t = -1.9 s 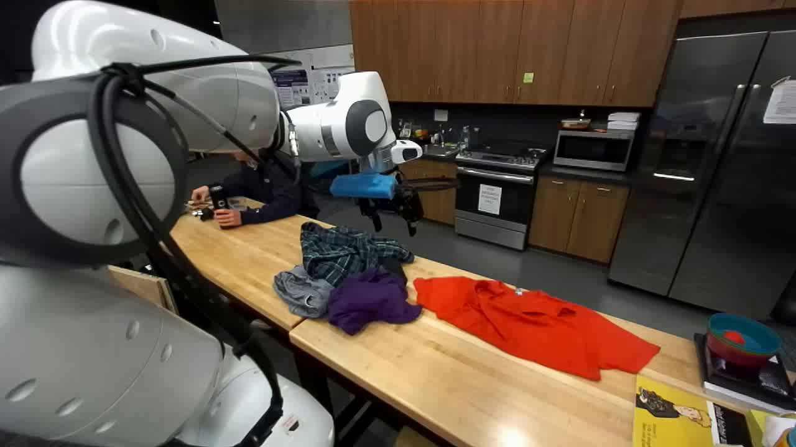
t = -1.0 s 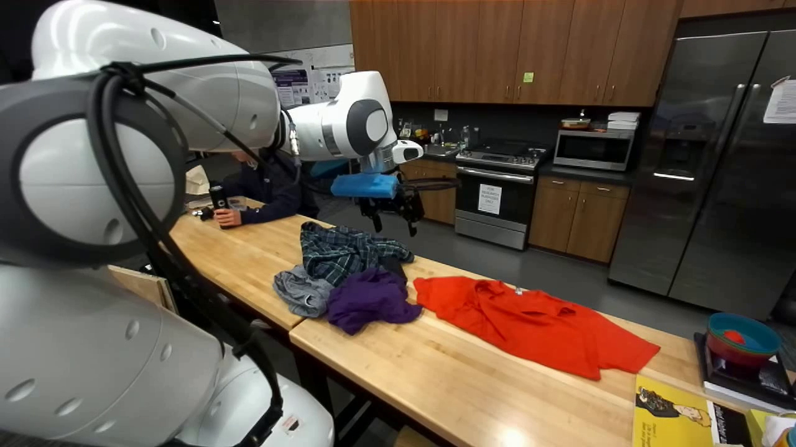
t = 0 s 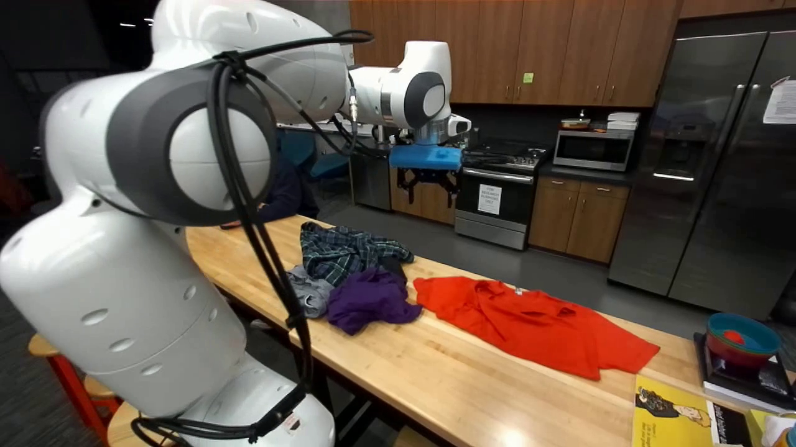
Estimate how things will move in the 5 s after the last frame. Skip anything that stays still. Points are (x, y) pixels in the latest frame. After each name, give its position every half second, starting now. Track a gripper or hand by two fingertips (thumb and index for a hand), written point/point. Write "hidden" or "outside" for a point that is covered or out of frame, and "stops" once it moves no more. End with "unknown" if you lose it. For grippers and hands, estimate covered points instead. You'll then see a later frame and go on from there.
black water bottle: hidden hidden hidden hidden hidden hidden hidden hidden (239, 144) (240, 153) (235, 173)
hand on the right: outside outside outside outside outside outside outside outside (243, 146)/(234, 144) (242, 151)/(231, 151) (236, 167)/(226, 167)
gripper: (449, 208)/(414, 205) (455, 221)/(423, 215) (456, 238)/(425, 234) (458, 245)/(427, 242) (458, 244)/(427, 241) (458, 244)/(427, 241) (458, 244)/(427, 241) (458, 245)/(428, 242) (452, 250)/(423, 248) (445, 250)/(418, 249) (447, 244)/(420, 246)

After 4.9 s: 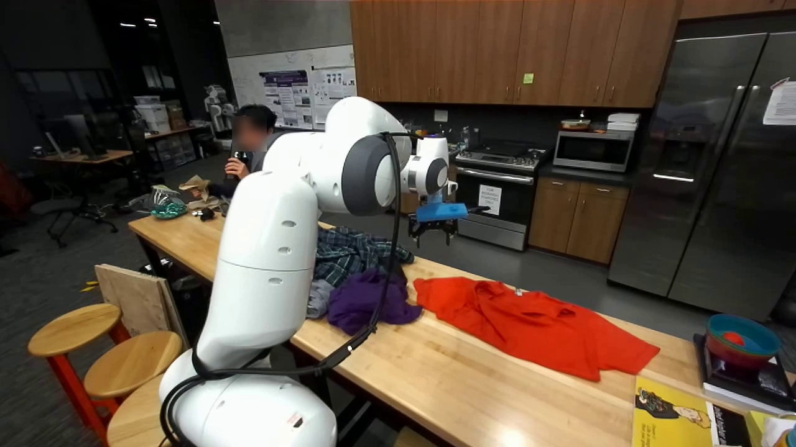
black water bottle: (238, 170) (221, 194) (218, 206) stops
hand on the left: outside outside (203, 194)/(195, 196) (201, 200)/(193, 202) (199, 209)/(192, 210) (197, 203)/(188, 205) (193, 186)/(183, 190) (197, 173)/(188, 176) (206, 181)/(199, 186) stops
hand on the right: (238, 163)/(228, 163) (224, 195)/(213, 197) (221, 206)/(211, 209) stops
gripper: (447, 245)/(420, 247) (451, 243)/(424, 247) (451, 243)/(424, 247) (451, 243)/(424, 247) (451, 243)/(424, 247) (451, 243)/(424, 247) (444, 240)/(418, 241) (440, 251)/(415, 250) (444, 265)/(420, 264) (443, 270)/(420, 269) (440, 275)/(416, 274)

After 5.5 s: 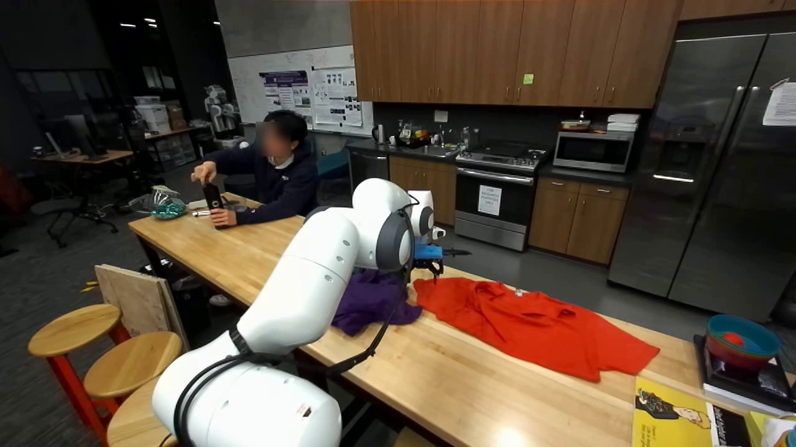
hand on the left: (204, 180)/(197, 181) (201, 180)/(193, 182) (200, 181)/(192, 183) (204, 181)/(196, 183) (206, 180)/(199, 183) (206, 180)/(200, 183) (212, 176)/(207, 177) (218, 174)/(214, 171) stops
hand on the right: (221, 210)/(210, 212) (221, 210)/(210, 212) (221, 210)/(210, 212) (221, 210)/(210, 212) (221, 210)/(210, 212) (223, 203)/(213, 204) (226, 178)/(222, 172) (223, 174)/(219, 169) stops
gripper: (435, 282)/(411, 281) (430, 288)/(414, 286) (424, 285)/(422, 285) (427, 288)/(415, 287) (433, 292)/(411, 290) (429, 290)/(420, 290) (427, 287)/(426, 287) (433, 288)/(419, 288) (434, 290)/(417, 290) (428, 289)/(425, 289) (428, 286)/(428, 286)

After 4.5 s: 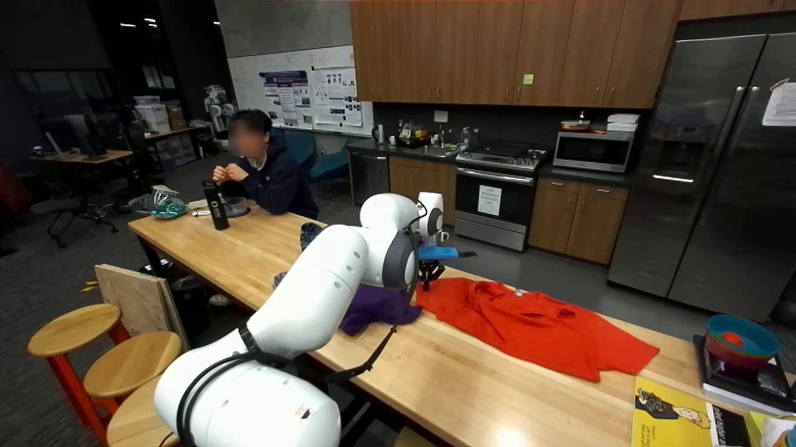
red shirt: (532, 327) (535, 327) (537, 327) (539, 327) (541, 328) (543, 329) (547, 330) (551, 330) (554, 331) (558, 332) (565, 334)
hand on the left: (223, 175)/(218, 171) (224, 174)/(219, 170) (224, 172)/(219, 169) (225, 171)/(220, 167) (225, 169)/(220, 165) (224, 167)/(219, 162) (228, 162)/(223, 158) (238, 161)/(233, 158) stops
hand on the right: (229, 171)/(225, 168) (228, 170)/(224, 166) (228, 170)/(223, 165) (228, 169)/(223, 164) (230, 168)/(225, 163) (232, 167)/(228, 162) (237, 163)/(232, 159) (246, 162)/(241, 159) stops
gripper: (427, 289)/(425, 289) (429, 286)/(429, 286) (439, 278)/(439, 278) (449, 262)/(449, 262) (465, 256)/(465, 256) (479, 275)/(479, 275) (500, 283)/(500, 282) (516, 275)/(516, 275) (530, 274)/(529, 274) (553, 286)/(553, 286) (577, 292)/(577, 292)

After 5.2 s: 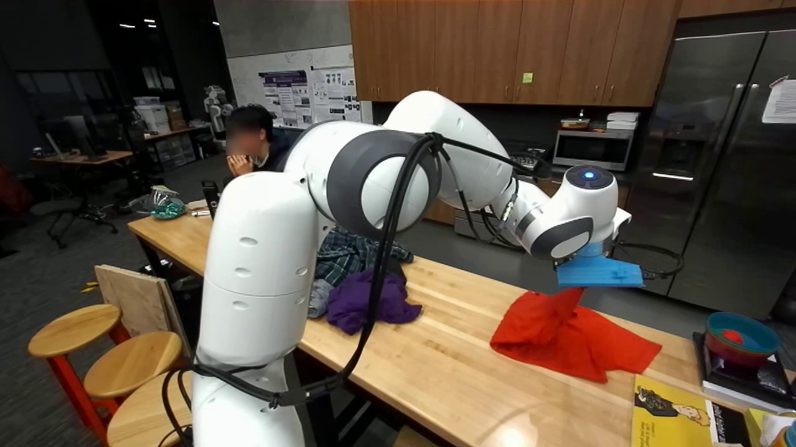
red shirt: (567, 334) (573, 332) (575, 332) (576, 332) (577, 332) (580, 332) (584, 332) (583, 338) stops
hand on the left: (236, 160)/(231, 156) (235, 161)/(230, 158) (232, 165)/(227, 162) (232, 172)/(227, 170) (231, 179)/(226, 178) outside outside (157, 185)/(146, 186) (159, 184)/(150, 183) (162, 182)/(156, 177) (165, 180)/(162, 172)
hand on the right: (243, 161)/(236, 158) (242, 163)/(236, 159) (240, 166)/(233, 163) (239, 173)/(232, 172) (238, 179)/(230, 180) (241, 190)/(236, 192) (234, 196)/(225, 196) (202, 184)/(196, 188) (186, 177)/(180, 181) (178, 174)/(173, 174) (171, 172)/(165, 167)
gripper: (585, 285)/(584, 285) (596, 266)/(595, 266) (600, 264)/(600, 264) (613, 268)/(612, 268) (607, 266)/(606, 266) (615, 264)/(614, 264) (629, 267)/(628, 267) (640, 266)/(618, 266) (618, 263)/(580, 261) (558, 256)/(526, 256) (518, 268)/(488, 264)

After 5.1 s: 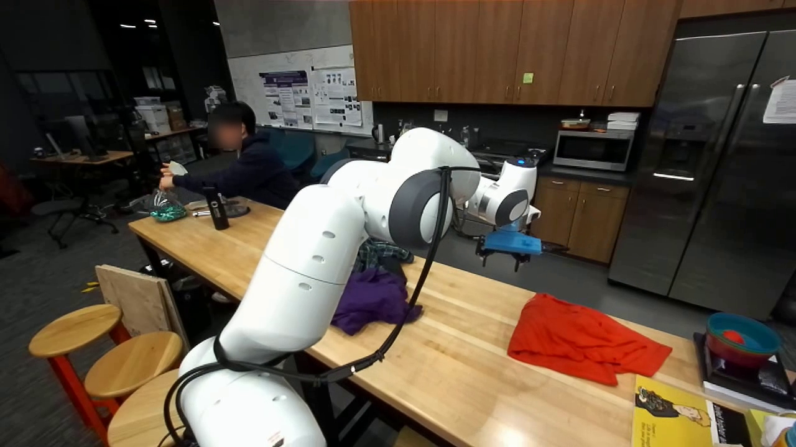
red shirt: (582, 340) (582, 340) (582, 340) (582, 340) (582, 340) (582, 340) (582, 340) (586, 343) (591, 347) (597, 351) (602, 353)
hand on the left: (165, 180)/(163, 171) (162, 194)/(157, 202) (165, 184)/(161, 183) (164, 180)/(159, 176) (160, 184)/(153, 184) (156, 188)/(147, 190) (155, 189)/(145, 190) (168, 184)/(158, 183) (188, 177)/(181, 174) (209, 169)/(204, 165) (213, 166)/(208, 163)
hand on the right: (170, 171)/(164, 166) (172, 166)/(166, 161) (171, 169)/(164, 166) (169, 177)/(160, 176) (166, 187)/(157, 188) (164, 194)/(154, 198) (178, 183)/(169, 187) (194, 173)/(185, 176) (205, 171)/(197, 172) (215, 168)/(209, 167) (216, 166)/(209, 165)
gripper: (515, 270)/(486, 266) (513, 285)/(484, 280) (521, 303)/(492, 297) (535, 312)/(506, 305) (536, 315)/(510, 310) (544, 316)/(535, 314) (541, 305)/(541, 305) (535, 298)/(535, 298) (531, 310)/(531, 310) (545, 318)/(545, 318) (559, 320)/(558, 320)

